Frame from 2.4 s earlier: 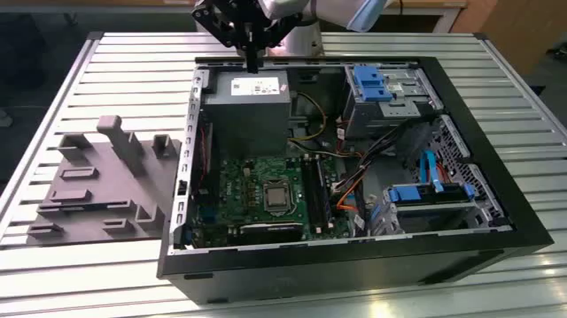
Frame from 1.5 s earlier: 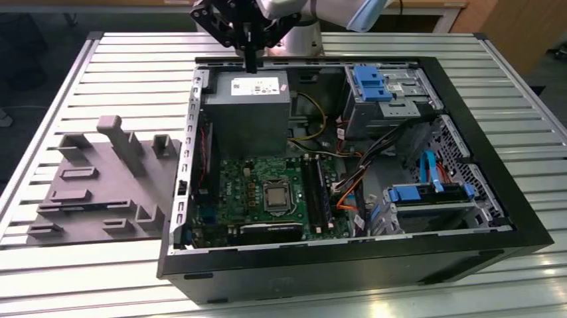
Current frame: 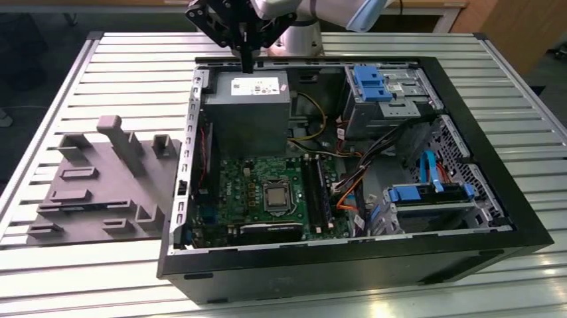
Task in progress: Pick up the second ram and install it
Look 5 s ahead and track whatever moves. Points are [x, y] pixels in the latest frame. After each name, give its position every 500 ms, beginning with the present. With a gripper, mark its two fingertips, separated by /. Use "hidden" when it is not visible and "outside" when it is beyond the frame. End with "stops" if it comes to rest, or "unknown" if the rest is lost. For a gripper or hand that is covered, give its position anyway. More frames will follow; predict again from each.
gripper: [249, 73]/[249, 73] [248, 73]/[248, 73] [246, 73]/[246, 73] [244, 73]/[244, 73] [242, 73]/[242, 73] [240, 73]/[240, 73] [238, 73]/[238, 73] [236, 73]/[236, 73] [234, 73]/[234, 73] stops

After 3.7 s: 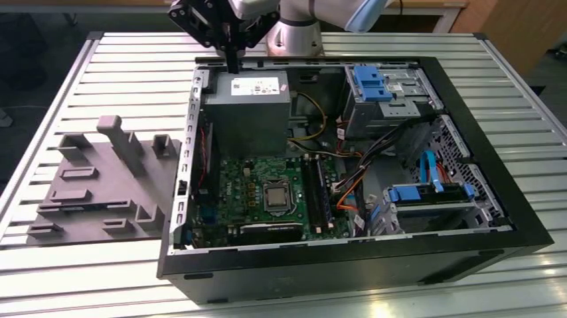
gripper: [235, 73]/[235, 73] [233, 73]/[233, 73] [231, 73]/[231, 73] [229, 73]/[228, 73] [226, 73]/[226, 73] [223, 73]/[223, 73] [221, 73]/[220, 73] [218, 73]/[218, 73] [216, 73]/[216, 73] [213, 74]/[213, 74] [210, 74]/[210, 74]

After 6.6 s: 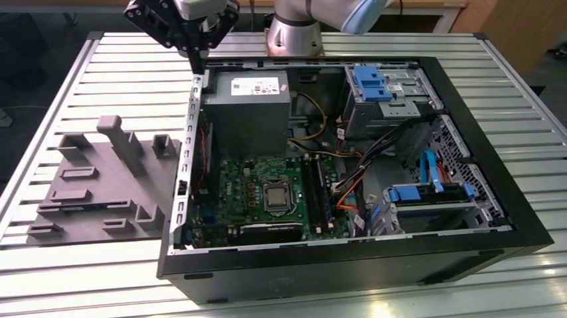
gripper: [201, 74]/[200, 74] [197, 74]/[197, 74] [194, 74]/[193, 74] [191, 74]/[190, 74] [187, 74]/[187, 74] [184, 74]/[183, 74] [180, 74]/[180, 74] [177, 74]/[176, 74] [173, 75]/[173, 75] [170, 75]/[169, 75] [166, 75]/[166, 75]

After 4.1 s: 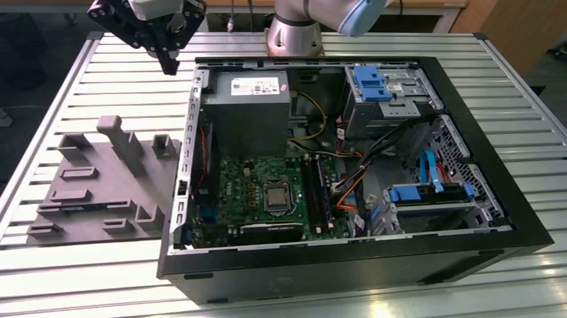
gripper: [172, 75]/[172, 75] [169, 75]/[169, 75] [165, 75]/[165, 75] [162, 75]/[161, 75] [158, 75]/[157, 75] [154, 75]/[154, 75] [150, 75]/[150, 75] [146, 75]/[146, 75] [143, 75]/[142, 75] [139, 75]/[139, 75] [136, 76]/[135, 76]

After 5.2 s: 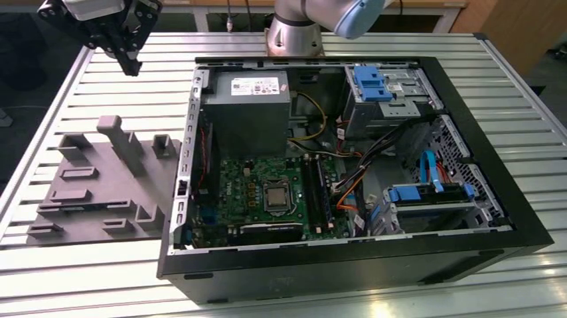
gripper: [134, 76]/[134, 76] [131, 76]/[131, 76] [128, 76]/[127, 76] [124, 76]/[124, 76] [121, 76]/[121, 76] [119, 76]/[118, 76] [116, 76]/[115, 76] [113, 76]/[113, 76] [111, 76]/[110, 76] [108, 76]/[108, 76] [106, 76]/[105, 76]

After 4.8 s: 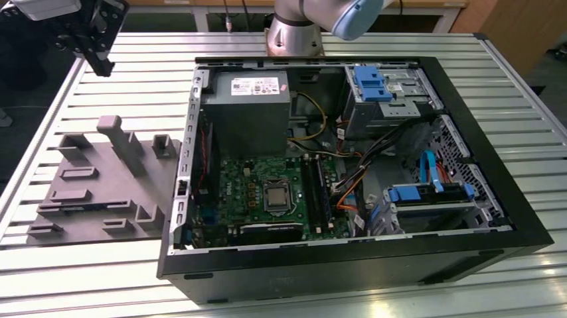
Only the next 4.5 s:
gripper: [107, 76]/[106, 76] [104, 76]/[104, 76] [103, 77]/[102, 77] [101, 77]/[100, 77] [99, 77]/[98, 77] [97, 77]/[97, 77] [95, 77]/[95, 77] [93, 77]/[93, 77] stops

